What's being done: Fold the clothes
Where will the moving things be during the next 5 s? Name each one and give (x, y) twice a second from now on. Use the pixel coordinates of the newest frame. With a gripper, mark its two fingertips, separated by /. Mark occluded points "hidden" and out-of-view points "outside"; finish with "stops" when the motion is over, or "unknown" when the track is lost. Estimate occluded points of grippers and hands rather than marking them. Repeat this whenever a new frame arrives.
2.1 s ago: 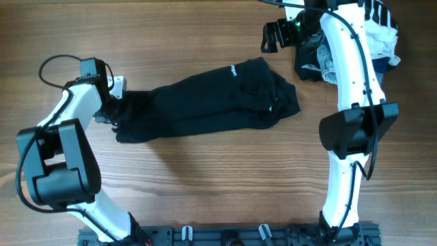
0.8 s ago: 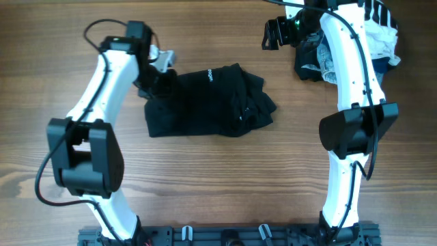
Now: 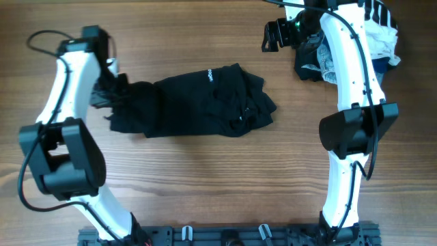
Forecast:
black garment with white logo: (198, 104) (186, 105) (193, 105) (199, 105) (200, 105) (200, 105) (200, 105) (254, 92) (239, 94) (227, 99) (223, 99)
robot's left gripper: (125, 105)/(126, 105) (94, 105)/(94, 105) (132, 97)/(133, 97) (156, 95)/(187, 94) (137, 85)/(170, 79) (129, 87)/(162, 79) (124, 85)/(158, 77) (100, 85)/(133, 74) (90, 87)/(124, 74) (90, 84)/(123, 72) (90, 82)/(123, 69)
robot's right gripper: (264, 47)/(292, 44) (264, 46)/(292, 43) (264, 45)/(292, 42) (263, 50)/(292, 48) (260, 85)/(285, 85) (247, 99)/(267, 102) (241, 99)/(242, 99) (291, 75)/(291, 75) (250, 73)/(250, 73) (195, 94)/(203, 90) (182, 92)/(204, 75)

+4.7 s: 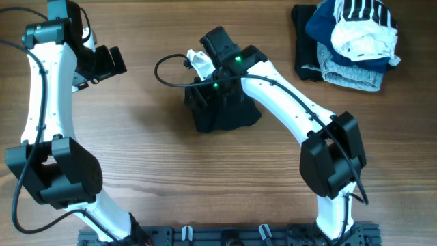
black garment with white logo: (223, 101) (223, 98) (223, 100) (221, 102) (213, 104) (212, 104) (214, 102) (221, 93) (229, 83) (231, 79) (236, 72)
robot's left gripper: (90, 84)/(123, 71) (90, 82)/(123, 69) (71, 88)/(104, 72) (67, 91)/(99, 74) (66, 88)/(98, 71) (66, 87)/(98, 70) (66, 87)/(98, 70) (66, 87)/(98, 70) (62, 83)/(94, 65) (53, 88)/(83, 69) (58, 95)/(88, 75)
robot's right gripper: (184, 102)/(201, 91) (198, 78)/(224, 66) (196, 92)/(228, 88) (214, 98)/(214, 98) (173, 134)/(202, 121) (209, 103)/(240, 96) (219, 118)/(247, 113) (247, 88)/(273, 82) (202, 77)/(232, 63) (206, 87)/(232, 73) (223, 77)/(226, 76)

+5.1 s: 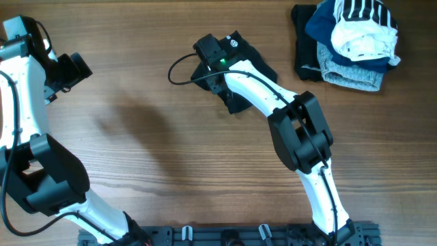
black garment with white logo: (236, 72) (275, 37) (315, 7) hidden hidden (352, 27) stops
robot's left gripper: (58, 95)/(88, 75) (58, 96)/(88, 76) (58, 96)/(88, 76) (64, 92)/(92, 72) (68, 94)/(96, 73) (67, 92)/(95, 72) stops
robot's right gripper: (224, 77)/(225, 76) (249, 58)/(251, 57) outside outside outside (344, 45)/(364, 21) outside (350, 14)/(382, 16) (348, 18)/(380, 21) outside outside

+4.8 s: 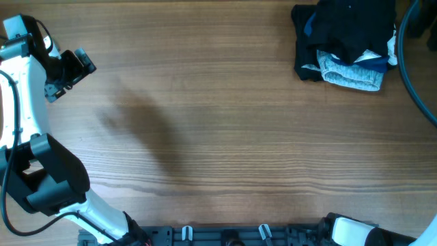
robot's left gripper: (67, 90)/(95, 70) (67, 90)/(95, 70) (67, 90)/(95, 70) (67, 90)/(95, 70) (67, 90)/(95, 70) (67, 90)/(95, 70) (69, 93)/(96, 72) (92, 28)/(127, 20) (109, 89)/(144, 89) (115, 122)/(149, 124) (115, 131)/(149, 131)
robot's right gripper: outside (377, 44)/outside (311, 107)/(356, 93) (298, 133)/(337, 122) (297, 135)/(334, 125) stops

